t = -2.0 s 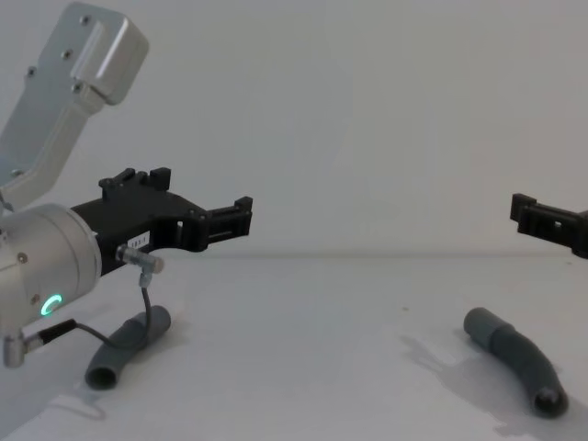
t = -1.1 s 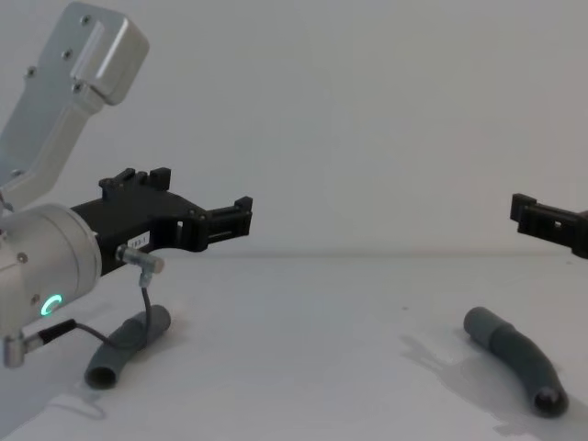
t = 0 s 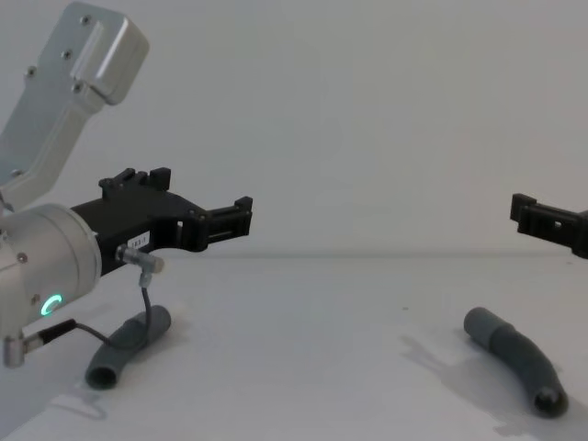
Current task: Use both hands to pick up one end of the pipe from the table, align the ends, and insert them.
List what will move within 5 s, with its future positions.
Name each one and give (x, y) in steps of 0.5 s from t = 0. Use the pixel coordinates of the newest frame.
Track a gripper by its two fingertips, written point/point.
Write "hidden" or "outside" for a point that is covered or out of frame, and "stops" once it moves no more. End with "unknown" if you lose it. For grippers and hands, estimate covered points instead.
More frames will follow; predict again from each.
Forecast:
robot's left gripper: (169, 175)/(245, 206) (171, 174)/(245, 204) (184, 182)/(251, 204) (183, 202)/(251, 216) (151, 228)/(225, 242) (114, 241)/(192, 254) (104, 279)/(182, 291) (101, 301)/(178, 313) (99, 321)/(175, 332) (97, 325)/(172, 335) (105, 326)/(161, 333)

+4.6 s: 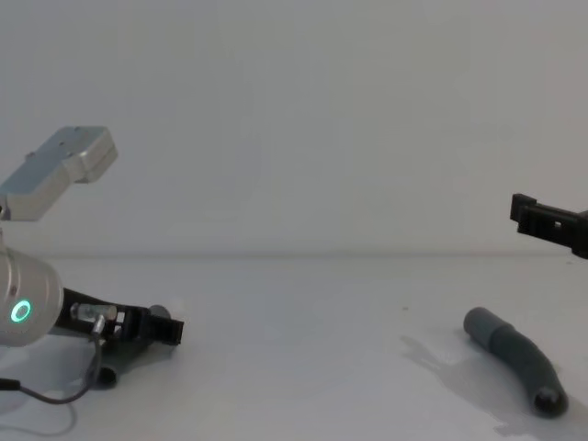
gray hose with white connector: (130, 341) (129, 341) (128, 341) (126, 341) (125, 341) (124, 340) (130, 334) (140, 324) (166, 296) (193, 266) (217, 243)
robot's left gripper: (97, 325)/(172, 335) (107, 327)/(158, 333) (113, 328)/(153, 332) (117, 328)/(149, 332) (119, 329)/(147, 332) (120, 329)/(146, 332) (120, 328)/(147, 331) (143, 309)/(168, 314) (177, 282)/(199, 289) (214, 251)/(232, 261) (248, 221)/(262, 235)
robot's right gripper: (515, 202)/outside (515, 202)/outside (515, 202)/outside (515, 202)/outside (515, 202)/outside (515, 202)/outside (515, 202)/outside (515, 202)/outside (515, 205)/outside (510, 228)/outside (496, 269)/(569, 257)

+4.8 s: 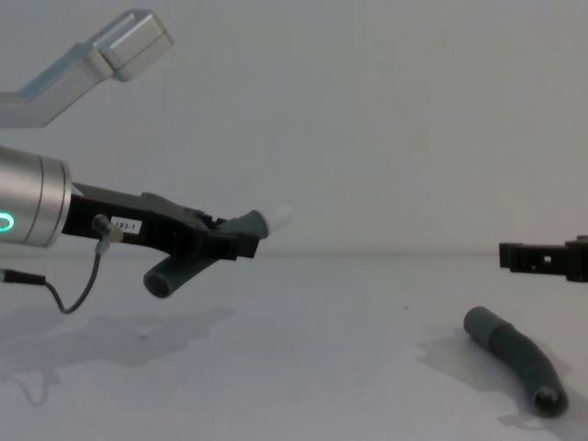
gray hose with white connector: (212, 247) (224, 237) (236, 226) (245, 218) stops
gray corrugated hose: (520, 357) (520, 357) (520, 357) (520, 357) (520, 357) (520, 357) (520, 356) (520, 351) (521, 347) (521, 313) (513, 252)
robot's left gripper: (235, 234)/(251, 246) (268, 205)/(280, 222) (277, 204)/(284, 223) stops
robot's right gripper: (502, 251)/(577, 240) (487, 290)/(557, 278) (482, 301)/(551, 288) (472, 320)/(540, 306) (465, 332)/(531, 318) (461, 341)/(527, 326) (466, 342)/(518, 329) (482, 339)/(504, 334) (485, 337)/(502, 333) (483, 295)/(499, 288) (473, 233)/(486, 223)

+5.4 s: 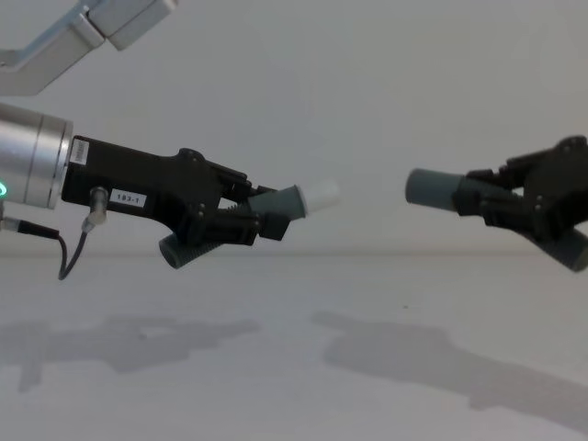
gray corrugated hose: (502, 208) (480, 191) (458, 175) (452, 179) (447, 173) (441, 164) (434, 166) (426, 169) (419, 172) (413, 173) (406, 174)
robot's right gripper: (456, 196)/(465, 181) (435, 177)/(439, 157) (426, 184)/(422, 160) (426, 196)/(416, 172) (423, 181)/(414, 158) (413, 174)/(405, 152) (405, 176)/(398, 154) (399, 182)/(392, 161) (393, 184)/(386, 163) (387, 184)/(380, 163) (379, 185)/(372, 164)

